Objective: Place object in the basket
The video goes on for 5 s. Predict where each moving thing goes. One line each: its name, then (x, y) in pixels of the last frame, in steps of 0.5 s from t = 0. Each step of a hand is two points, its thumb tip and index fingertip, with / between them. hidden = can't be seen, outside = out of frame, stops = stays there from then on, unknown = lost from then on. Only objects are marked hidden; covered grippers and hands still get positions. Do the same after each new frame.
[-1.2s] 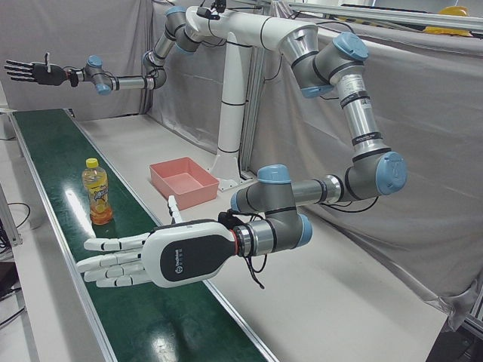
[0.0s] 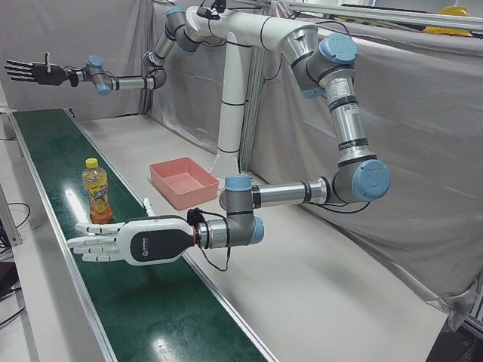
orange drink bottle with yellow cap: (97, 192) (97, 192) (97, 192) (97, 192) (97, 192) (98, 192) (104, 183) (111, 174) (117, 164) (144, 154) (167, 153)
right robot hand: (146, 199)/(75, 226) (146, 194)/(78, 221) (141, 187)/(78, 210) (134, 180)/(76, 197) (123, 176)/(67, 191) (113, 173)/(58, 186) (116, 164)/(68, 175) (119, 156)/(79, 164) (122, 147)/(90, 153) (149, 139)/(120, 144) (171, 139)/(147, 143)

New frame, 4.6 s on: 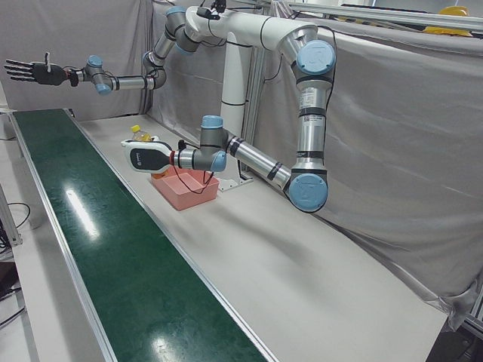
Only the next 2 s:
orange drink bottle with yellow cap: (148, 153) (170, 153) (182, 156) (183, 163) (183, 168)
right robot hand: (152, 138)/(125, 143) (174, 139)/(151, 143) (187, 141)/(165, 146) (191, 144)/(165, 151) (193, 146)/(165, 155)

